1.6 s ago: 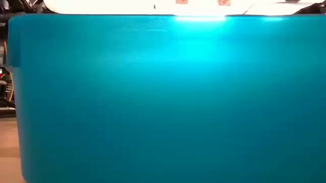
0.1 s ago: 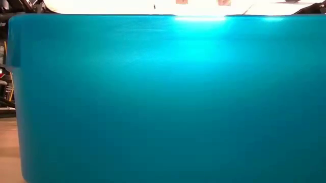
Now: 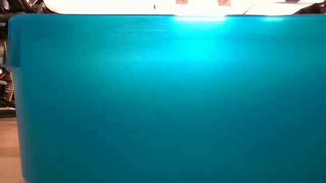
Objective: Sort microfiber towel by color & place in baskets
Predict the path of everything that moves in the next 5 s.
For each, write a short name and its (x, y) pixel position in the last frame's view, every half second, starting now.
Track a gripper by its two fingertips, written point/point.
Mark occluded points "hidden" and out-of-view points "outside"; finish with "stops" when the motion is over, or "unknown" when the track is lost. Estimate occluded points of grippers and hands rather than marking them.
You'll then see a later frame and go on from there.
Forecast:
right gripper: outside outside outside outside outside outside outside outside outside (241, 17)/(247, 19) (232, 33)/(247, 36)

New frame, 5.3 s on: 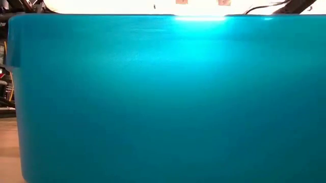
right gripper: outside outside outside outside outside outside outside outside (214, 21)/(234, 24) (207, 24)/(226, 28) (200, 26)/(219, 31)

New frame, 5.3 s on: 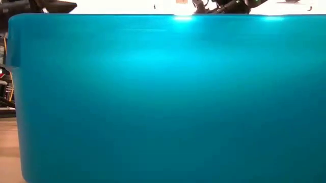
left gripper: (77, 5)/(74, 4) (101, 3)/(98, 2) (125, 1)/(122, 0) (125, 28)/(112, 28) outside outside outside outside outside outside (196, 43)/(186, 46)
right gripper: (196, 28)/(214, 33) (195, 25)/(214, 32) (194, 23)/(214, 31) (195, 14)/(220, 23) (196, 14)/(223, 23) (197, 16)/(224, 24) (197, 16)/(224, 24) outside outside outside outside

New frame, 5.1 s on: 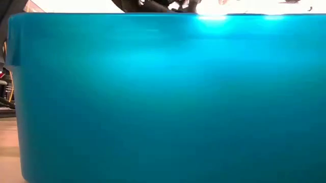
blue-grey microfiber towel: hidden hidden hidden hidden hidden hidden (219, 10) (248, 20) hidden hidden hidden
left gripper: (196, 43)/(186, 46) (181, 25)/(173, 25) (155, 3)/(154, 2) (153, 0)/(150, 0) outside outside outside outside outside outside outside
right gripper: outside outside outside outside outside outside outside outside outside (250, 51)/(270, 51) (249, 34)/(264, 33)

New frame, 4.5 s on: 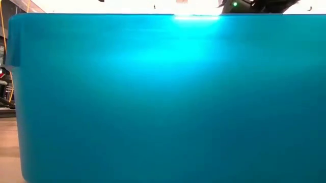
right gripper: (250, 51)/(270, 51) (249, 34)/(264, 33) (249, 18)/(257, 15) outside outside outside outside outside outside outside outside

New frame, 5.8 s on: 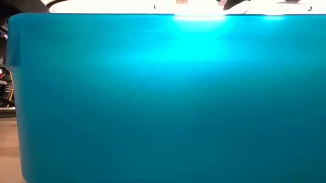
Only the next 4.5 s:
red microfiber towel: hidden hidden hidden (29, 45) (86, 13) (137, 18) (116, 28) hidden hidden hidden
yellow microfiber towel: hidden hidden hidden (8, 61) (10, 121) stops
left gripper: outside outside outside outside outside outside outside (110, 43)/(84, 46) (104, 36)/(76, 38) outside
right gripper: (216, 1)/(224, 10) (222, 4)/(228, 14) stops

